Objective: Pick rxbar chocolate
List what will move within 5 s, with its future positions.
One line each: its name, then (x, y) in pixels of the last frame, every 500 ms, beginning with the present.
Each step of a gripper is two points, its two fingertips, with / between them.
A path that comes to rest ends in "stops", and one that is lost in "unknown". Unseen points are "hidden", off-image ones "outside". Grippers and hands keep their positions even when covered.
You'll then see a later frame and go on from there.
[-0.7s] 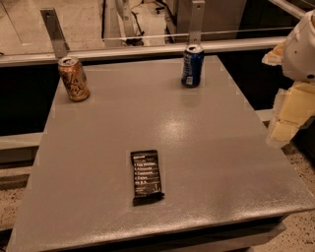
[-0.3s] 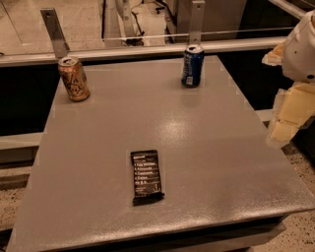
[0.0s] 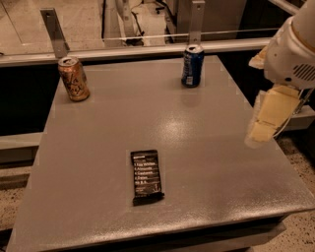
black RXBAR chocolate bar: (147, 177) (147, 177) (147, 177) (147, 177) (147, 177) (147, 177) (147, 176) (148, 174) (140, 151) (133, 119) (138, 92)
robot gripper: (252, 145)/(251, 64) (199, 159)/(212, 79) (160, 180)/(184, 99) (127, 204)/(159, 122) (111, 218)/(150, 139) (122, 205)/(154, 152) (129, 195)/(154, 160) (136, 186)/(153, 165) (129, 160)/(143, 145) (124, 128)/(136, 113) (132, 99)/(140, 86)

